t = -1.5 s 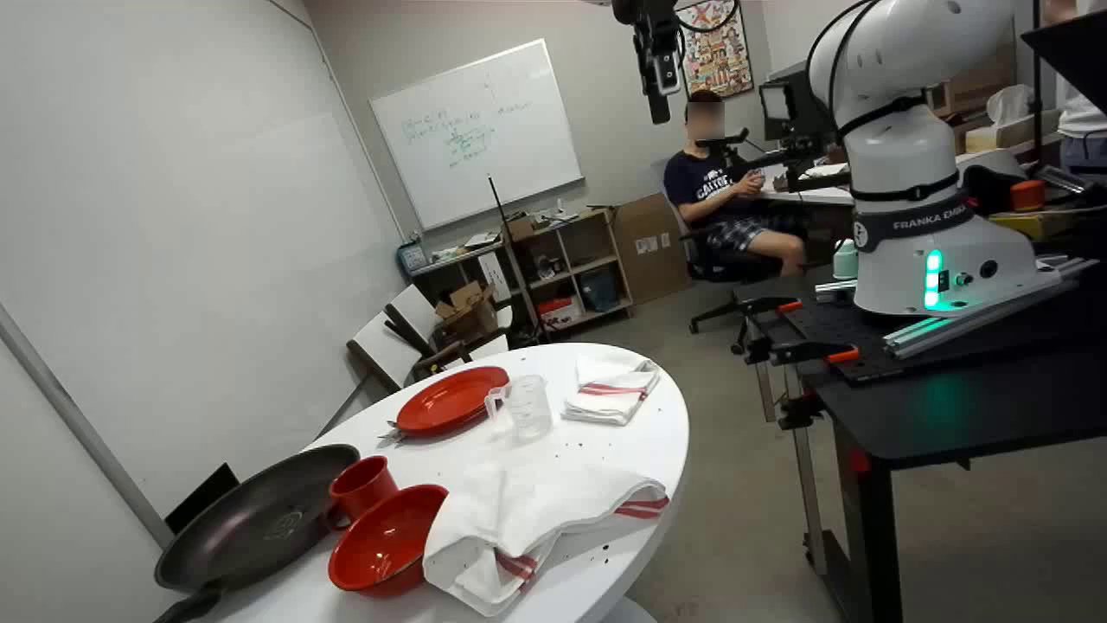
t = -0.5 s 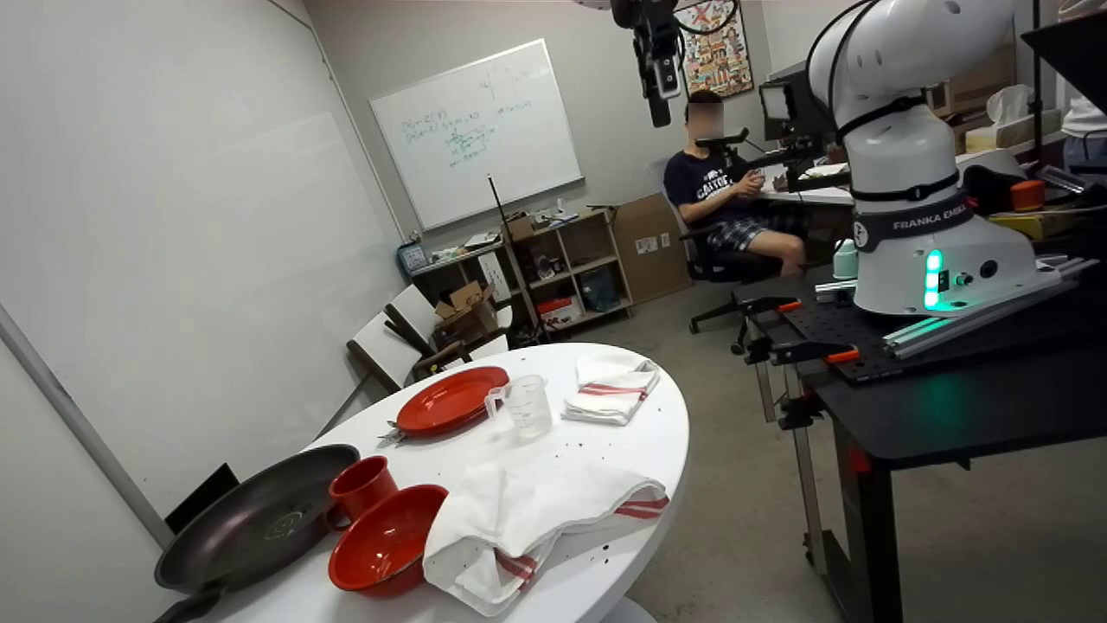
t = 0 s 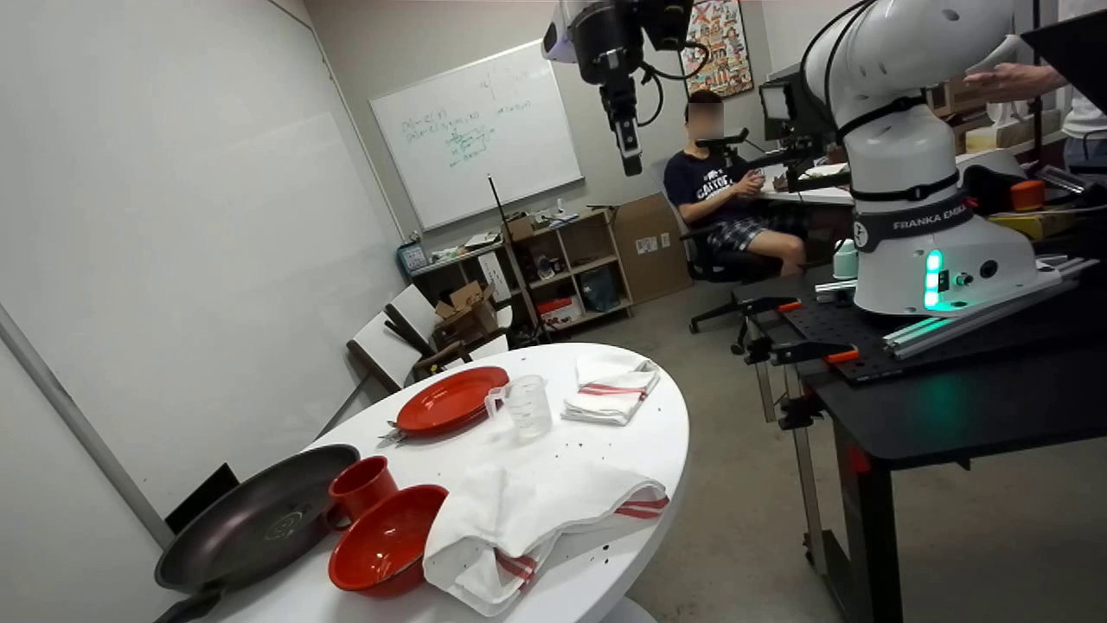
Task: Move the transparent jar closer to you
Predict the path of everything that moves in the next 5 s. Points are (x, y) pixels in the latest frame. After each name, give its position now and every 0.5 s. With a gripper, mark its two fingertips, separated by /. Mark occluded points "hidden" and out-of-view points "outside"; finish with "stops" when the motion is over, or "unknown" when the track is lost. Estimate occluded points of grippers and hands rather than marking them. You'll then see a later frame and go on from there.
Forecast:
gripper: (633, 174)/(633, 157) (574, 226)/(562, 219) (508, 262)/(488, 261) (462, 290)/(439, 293) (449, 311)/(432, 321) (457, 334)/(440, 347) (465, 351)/(448, 365) (473, 361)/(456, 376) (485, 369)/(468, 383) (490, 367)/(474, 380) (498, 367)/(483, 380)

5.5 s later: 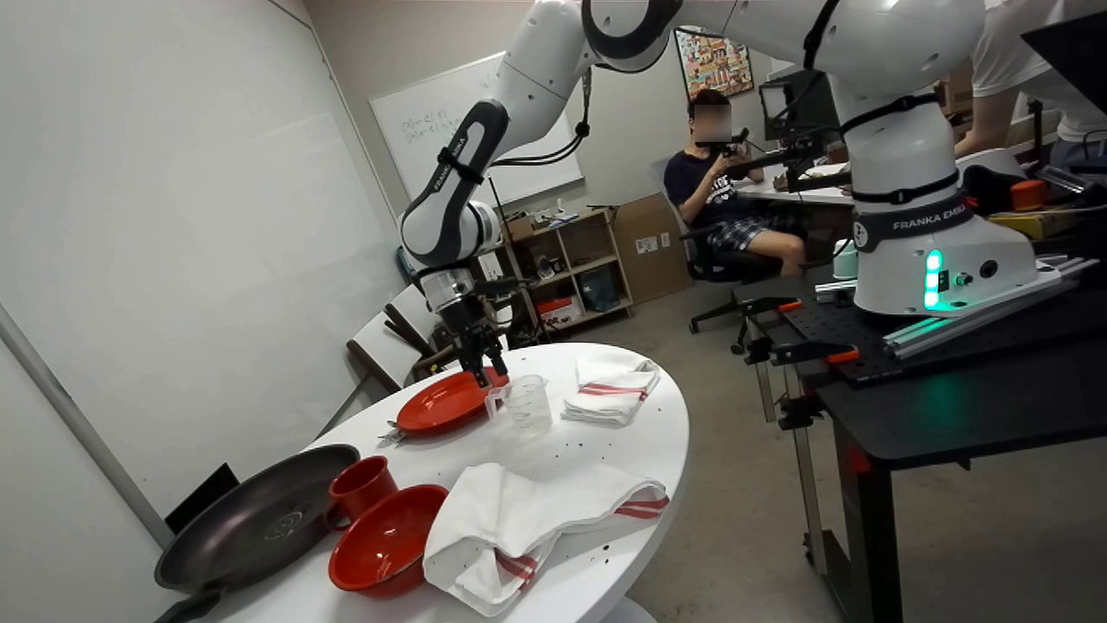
transparent measuring cup: (524, 408) (524, 408) (524, 408) (524, 408) (524, 408) (524, 408) (502, 396) (464, 374) (453, 360) (471, 362) (500, 365)
gripper: (503, 375)/(489, 389) (504, 381)/(489, 396) (500, 388)/(486, 403) (496, 393)/(481, 409) (496, 402)/(485, 414) (495, 410)/(491, 415) (486, 406)/(482, 410) (429, 368)/(424, 372) (415, 352)/(410, 355) (437, 350)/(432, 351) (466, 351)/(463, 351)

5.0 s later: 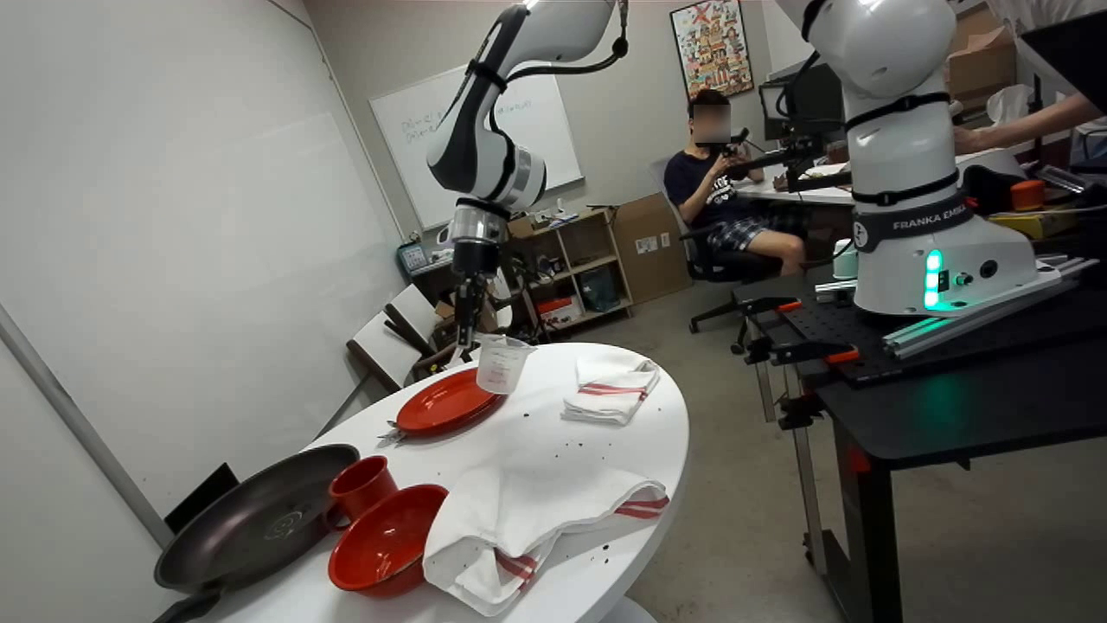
transparent measuring cup: (500, 365) (519, 364) (552, 372) (591, 368) (613, 366) (620, 368) (624, 372) (606, 388) (598, 398) stops
gripper: (466, 351)/(463, 351) (486, 352)/(484, 352) (513, 365)/(513, 364) (558, 370)/(559, 371) (580, 366)/(581, 368) (587, 369)/(589, 371) (588, 378)/(590, 380) (569, 393)/(570, 396) (562, 404)/(563, 407) stops

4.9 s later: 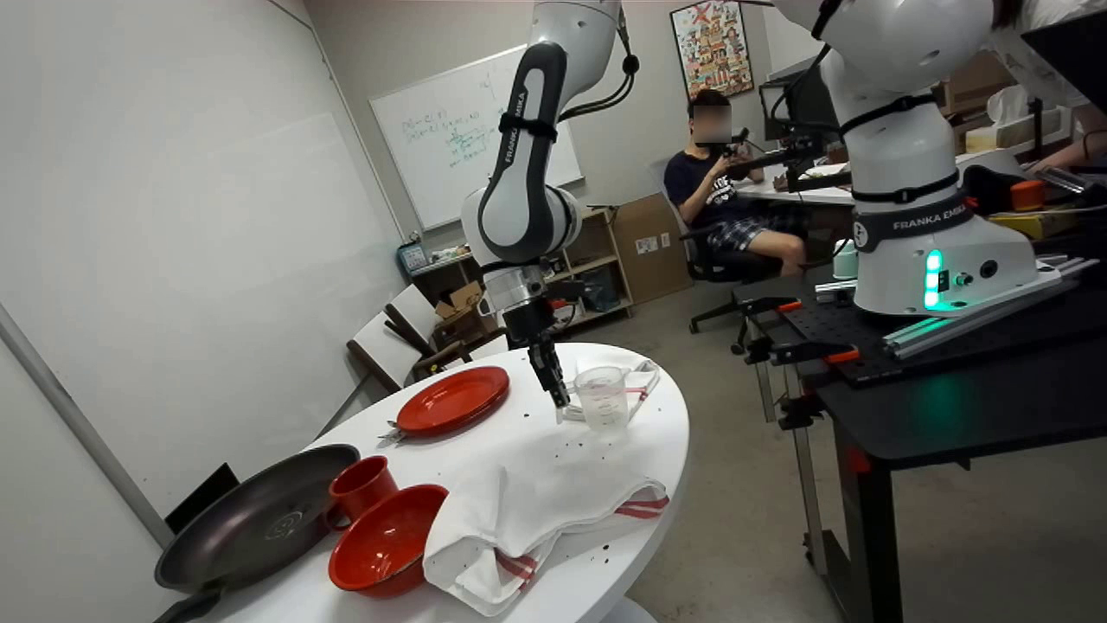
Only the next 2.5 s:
gripper: (563, 404)/(563, 409) (566, 411)/(565, 416) (570, 418)/(570, 423) (566, 407)/(564, 420) (538, 374)/(534, 387) (513, 327)/(506, 335)

